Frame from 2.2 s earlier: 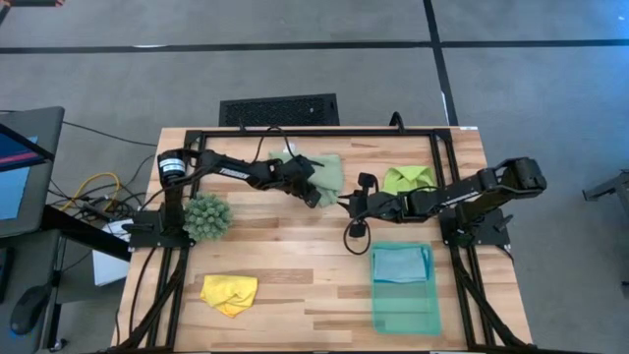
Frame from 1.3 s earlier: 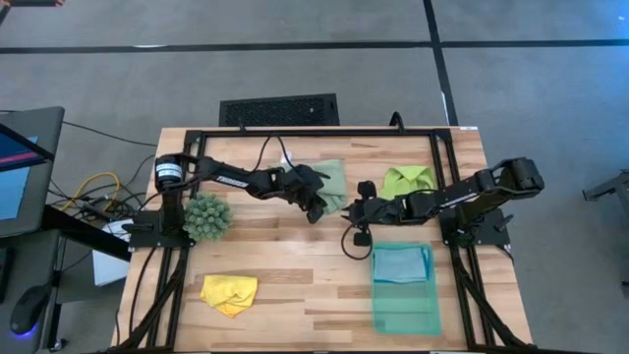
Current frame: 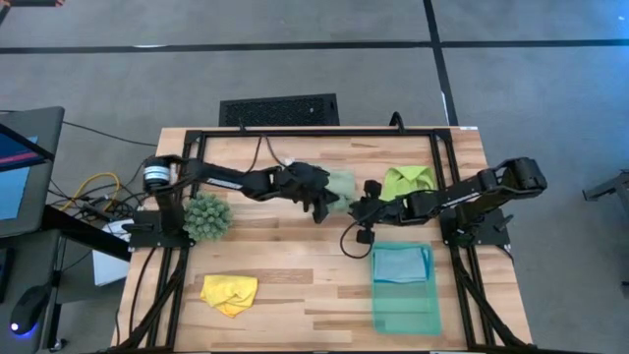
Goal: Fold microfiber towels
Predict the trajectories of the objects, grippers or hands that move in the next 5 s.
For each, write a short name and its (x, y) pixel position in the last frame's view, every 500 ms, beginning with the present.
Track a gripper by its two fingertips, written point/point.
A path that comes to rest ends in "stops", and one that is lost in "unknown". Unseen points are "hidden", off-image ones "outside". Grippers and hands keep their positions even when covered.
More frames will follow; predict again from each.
pale green microfiber towel: (325, 190) (336, 219) (325, 203) (331, 170) (328, 192) (327, 193) (326, 193) (319, 194) (314, 201) stops
teal plastic tray: (405, 288) (405, 288) (405, 288) (405, 288) (405, 288) (405, 288) (405, 288) (407, 292) (417, 306) stops
folded blue towel: (400, 265) (400, 265) (400, 265) (400, 265) (400, 265) (400, 265) (400, 265) (402, 268) (409, 284) stops
robot's left gripper: (339, 199)/(339, 199) (330, 195)/(330, 195) (319, 153)/(319, 153) (326, 160)/(326, 160) (277, 220)/(277, 220) (282, 223)/(282, 223) (282, 219)/(282, 219) (256, 204)/(256, 204) stops
robot's right gripper: (348, 213)/(349, 206) (363, 189)/(366, 183) (368, 186)/(371, 180) (371, 189)/(374, 182) (362, 204)/(364, 197) (321, 210)/(320, 202) (315, 224)/(311, 216) (360, 226)/(358, 221) (368, 256)/(364, 252) (336, 169)/(338, 164) (327, 156)/(332, 148)

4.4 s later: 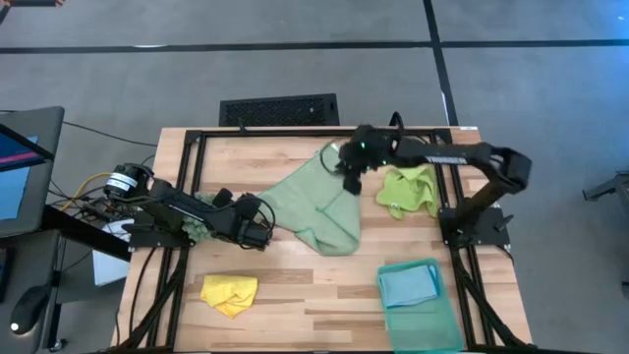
pale green microfiber towel: (314, 202) (314, 202) (314, 202) (314, 203) (326, 225) (328, 228) (328, 228) (326, 214) (323, 211) (320, 218) (316, 224)
robot's left gripper: (250, 202)/(250, 202) (253, 202)/(253, 202) (254, 204)/(254, 204) (255, 206)/(255, 206) (255, 220)/(255, 220) (257, 223)/(257, 223) (258, 224)/(258, 224) (269, 221)/(269, 221) (263, 212)/(263, 212) (258, 221)/(258, 221) (260, 221)/(260, 221)
robot's right gripper: (335, 175)/(336, 170) (328, 161)/(331, 154) (332, 157)/(335, 152) (337, 170)/(337, 170) (356, 202)/(356, 201) (340, 198)/(340, 189) (335, 211)/(332, 201) (346, 191)/(346, 189) (362, 201)/(362, 196) (364, 229)/(360, 216) (359, 224)/(358, 212)

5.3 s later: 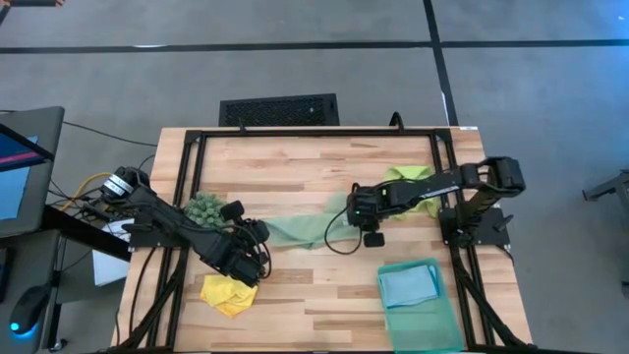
pale green microfiber towel: (316, 225) (327, 227) (331, 259) (329, 247) (312, 235) (312, 261) (311, 225) (311, 216) (311, 220) stops
robot's left gripper: (260, 222)/(260, 222) (264, 233)/(264, 233) (256, 244)/(256, 244) (256, 246)/(256, 246) (253, 229)/(253, 229) (242, 228)/(242, 228) (246, 184)/(246, 184) (252, 195)/(252, 195) (251, 211)/(251, 211) (250, 225)/(250, 225) (250, 232)/(250, 232)
robot's right gripper: (360, 226)/(359, 220) (372, 230)/(372, 227) (388, 237)/(387, 235) (390, 250)/(388, 246) (374, 210)/(374, 208) (383, 229)/(382, 228) (378, 180)/(378, 179) (367, 184)/(367, 183) (364, 207)/(364, 206) (368, 209)/(368, 208) (368, 217)/(368, 216)

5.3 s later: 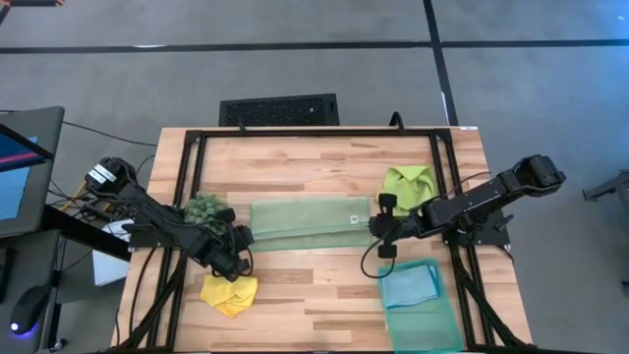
robot's left gripper: (249, 235)/(249, 235) (253, 244)/(253, 244) (256, 243)/(257, 245) (257, 241)/(258, 248) (255, 240)/(258, 252) (258, 223)/(262, 233) (260, 197)/(264, 201) (266, 194)/(268, 196) (269, 202)/(269, 202) (274, 198)/(274, 198) (274, 204)/(274, 204)
robot's right gripper: (368, 225)/(368, 224) (369, 230)/(369, 228) (369, 225)/(369, 224) (371, 231)/(371, 230) (378, 246)/(376, 236) (369, 231)/(368, 222) (360, 204)/(361, 201) stops

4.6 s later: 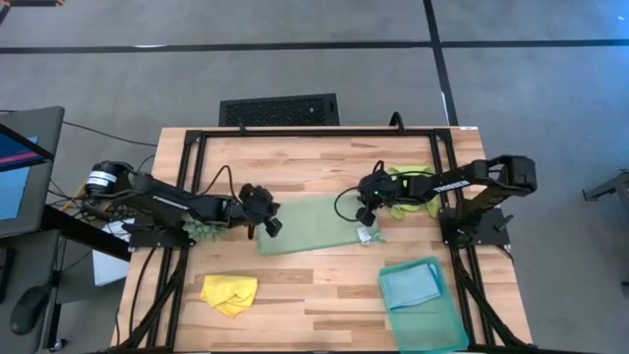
pale green microfiber towel: (317, 224) (316, 220) (316, 221) (317, 219) (317, 215) (313, 210) (310, 202) (311, 201) (314, 205) (317, 208) (321, 209)
robot's left gripper: (279, 204)/(279, 204) (274, 204)/(274, 204) (274, 204)/(274, 204) (272, 205)/(272, 205) (281, 215)/(281, 215) (282, 177)/(282, 177) (298, 204)/(298, 204) (301, 189)/(301, 189) (302, 207)/(302, 207) (306, 204)/(306, 204) (304, 200)/(304, 200)
robot's right gripper: (358, 199)/(358, 198) (359, 200)/(360, 199) (356, 193)/(356, 192) (355, 193)/(355, 192) (358, 200)/(358, 199) (360, 205)/(361, 204) (359, 202)/(359, 202) (357, 234)/(357, 233) (353, 241)/(353, 240) (341, 249)/(341, 248) (349, 234)/(349, 233)

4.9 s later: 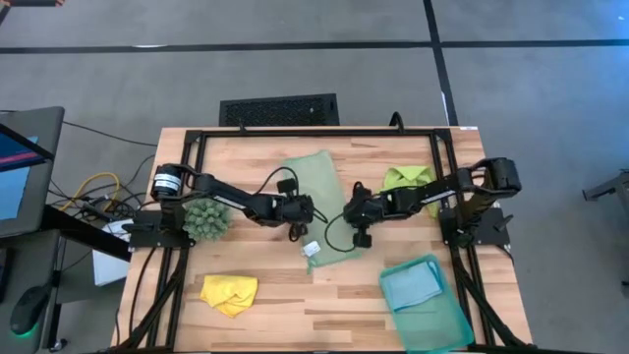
pale green microfiber towel: (320, 208) (322, 213) (324, 218) (325, 218) stops
robot's left gripper: (303, 202)/(303, 202) (309, 214)/(309, 214) (316, 269)/(316, 269) (308, 269)/(308, 269) (319, 270)/(319, 270) (314, 268)/(314, 268) (319, 264)/(319, 264) (320, 239)/(320, 239) (317, 233)/(317, 233) (317, 230)/(317, 230) (318, 247)/(318, 247)
robot's right gripper: (349, 225)/(349, 224) (346, 230)/(346, 229) (345, 232)/(344, 231) (347, 231)/(347, 230) (348, 231)/(347, 230) (348, 231)/(348, 230) (346, 231)/(346, 231) (340, 269)/(337, 261) (335, 278)/(330, 268) (331, 263)/(330, 263) (343, 284)/(342, 283)

